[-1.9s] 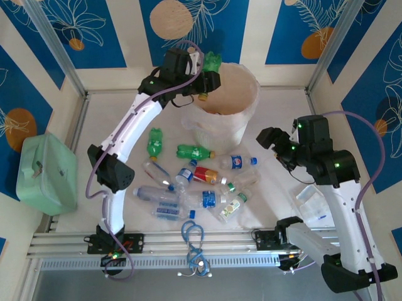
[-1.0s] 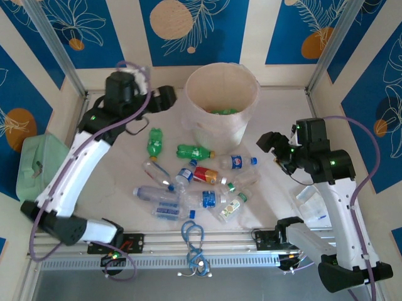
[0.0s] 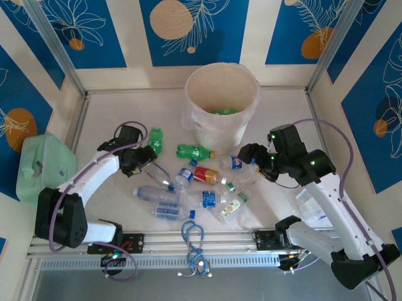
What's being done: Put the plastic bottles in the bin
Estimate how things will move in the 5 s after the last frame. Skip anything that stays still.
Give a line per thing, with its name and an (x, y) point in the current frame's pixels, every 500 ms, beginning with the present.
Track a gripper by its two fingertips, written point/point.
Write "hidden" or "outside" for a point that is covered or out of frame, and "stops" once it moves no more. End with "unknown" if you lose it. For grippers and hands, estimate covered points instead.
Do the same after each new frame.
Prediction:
clear bottle with blue cap: (158, 174) (158, 174) (158, 174) (162, 167) (176, 144) (184, 136) (188, 139) (188, 137) (207, 105) (224, 82) (210, 105)
robot's left gripper: (137, 169)/(152, 158) (142, 171)/(155, 159) (144, 170)/(155, 161) (145, 163)/(154, 155) (162, 135)/(169, 128) (177, 122)/(180, 116) (182, 123)/(184, 118) (182, 121)/(185, 115) (149, 109)/(162, 101) (139, 139)/(156, 128) (136, 144)/(153, 132)
robot's right gripper: (241, 157)/(257, 169) (229, 161)/(247, 170) (223, 158)/(241, 167) (215, 156)/(233, 162) (189, 148)/(207, 150) (179, 142)/(199, 140) (176, 142)/(194, 138) (179, 142)/(193, 138) (193, 113)/(208, 112) (216, 84)/(230, 88) (224, 84)/(241, 90)

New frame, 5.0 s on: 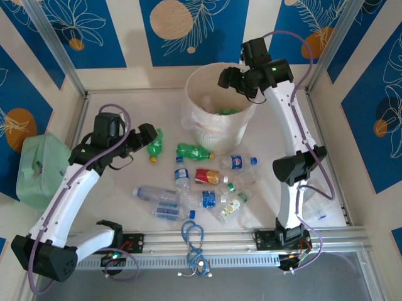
green soda bottle with yellow cap: (155, 144) (155, 144) (155, 144) (154, 144) (154, 144) (156, 133) (162, 103) (176, 87) (191, 87) (192, 90) (196, 90)
robot's left gripper: (136, 144)/(153, 133) (137, 146)/(154, 138) (144, 158)/(155, 154) (147, 163)/(157, 159) (149, 162)/(157, 159) (150, 154)/(155, 153) (164, 129)/(167, 127) (184, 111)/(183, 110) (193, 117)/(191, 116) (195, 119)/(193, 118) (195, 122)/(193, 119)
robot's right gripper: (224, 84)/(241, 90) (215, 86)/(234, 91) (207, 124)/(226, 125) (203, 129)/(222, 131) (202, 129)/(221, 131) (203, 128)/(222, 131) (196, 109)/(215, 114) (182, 97)/(200, 102) (178, 86)/(194, 90) (181, 87)/(195, 90) (185, 86)/(197, 89)

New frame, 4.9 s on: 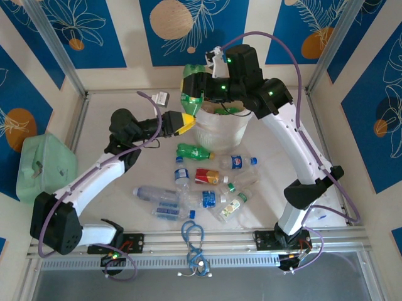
green soda bottle with yellow cap: (192, 92) (216, 84) (214, 90) (201, 107) stops
tall clear unlabelled bottle with white cap: (158, 194) (158, 194) (158, 194) (158, 194) (158, 195) (159, 194) (163, 177) (170, 153) (180, 132) (186, 121) (187, 120)
robot's left gripper: (195, 122)/(193, 119) (156, 128)/(168, 121) (120, 181)/(140, 167) (127, 202)/(143, 186) (138, 202)/(150, 186) (144, 198)/(153, 185) (147, 185)/(154, 175) (163, 134)/(168, 128) (180, 107)/(179, 103) stops
robot's right gripper: (183, 87)/(194, 90) (210, 75)/(221, 81) (210, 79)/(224, 89) (209, 80)/(225, 90) (204, 114)/(222, 118) (204, 137)/(222, 140) (205, 136)/(223, 139) (203, 125)/(218, 132) (191, 122)/(205, 129) (177, 124)/(189, 129) (179, 125)/(187, 128)

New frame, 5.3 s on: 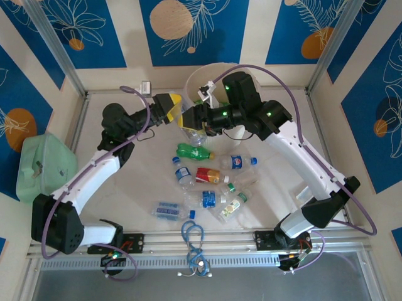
tall clear unlabelled bottle with white cap: (188, 120) (205, 97) (215, 86) (217, 88) (216, 94) stops
wide clear bottle with blue lettering and blue cap: (172, 211) (172, 211) (172, 211) (172, 211) (172, 211) (172, 211) (172, 211) (172, 210) (173, 209) (173, 207) (178, 184)
robot's left gripper: (180, 105)/(180, 98) (150, 108)/(160, 97) (143, 140)/(158, 129) (142, 156)/(157, 145) (140, 167)/(155, 156) (133, 190)/(147, 177) (138, 210)/(154, 194) (152, 213)/(168, 197) (157, 219)/(169, 200) (156, 213)/(164, 198) (156, 196)/(164, 185)
robot's right gripper: (179, 124)/(188, 128) (198, 99)/(208, 103) (210, 90)/(221, 94) (208, 86)/(223, 91) (206, 83)/(223, 87) (207, 107)/(225, 109) (214, 146)/(233, 147) (222, 151)/(241, 154) (229, 150)/(248, 155) (229, 151)/(246, 155) (218, 153)/(235, 156)

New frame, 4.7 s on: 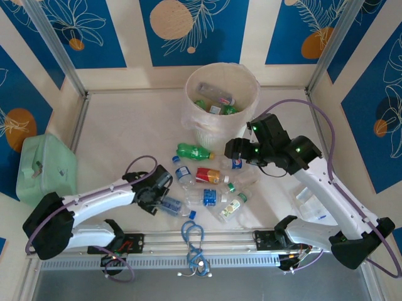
wide clear bottle with blue lettering and blue cap: (173, 207) (180, 173) (187, 139) (197, 124) (199, 120) (202, 112) (205, 105) (210, 101) (217, 104) (224, 106) (229, 108)
robot's left gripper: (156, 207)/(163, 195) (155, 184)/(162, 174) (173, 127)/(178, 119) (191, 107)/(193, 101) (195, 101)/(194, 96) (197, 97)/(194, 92) (194, 99)/(194, 87) (151, 105)/(163, 92) (152, 130)/(168, 119) (151, 136)/(166, 125) (152, 146)/(166, 136)
robot's right gripper: (229, 151)/(246, 155) (212, 152)/(228, 154) (207, 127)/(221, 135) (207, 120)/(224, 127) (195, 116)/(207, 123) (193, 113)/(200, 120) (197, 109)/(203, 116) (211, 84)/(221, 90) (227, 88)/(239, 93) (229, 87)/(247, 93) (235, 97)/(256, 102)

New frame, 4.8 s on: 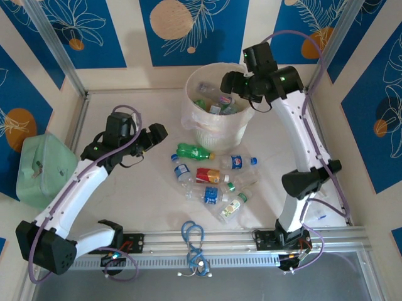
clear tea bottle with white label and green neck: (234, 206) (234, 206) (234, 206) (234, 206) (234, 207) (235, 203) (217, 180) (194, 152) (191, 146) (187, 144) (187, 137)
clear bottle with blue label and white cap: (207, 194) (207, 194) (207, 194) (207, 194) (206, 197) (205, 203) stops
robot's left gripper: (151, 143)/(166, 133) (152, 152)/(166, 141) (152, 153)/(166, 142) (153, 154)/(167, 143) (155, 152)/(168, 142) (155, 153)/(168, 142) (162, 145)/(174, 135) (181, 125)/(186, 116) (185, 122)/(189, 114) (191, 119)/(192, 114) (187, 111)/(187, 107)
robot's right gripper: (227, 87)/(247, 92) (250, 134)/(270, 140) (237, 188)/(256, 196) (232, 199)/(247, 209) (230, 199)/(245, 209) (232, 199)/(243, 206) (224, 175)/(236, 180) (192, 148)/(202, 147) (189, 143)/(197, 142) (185, 141)/(193, 140) (181, 138)/(197, 136)

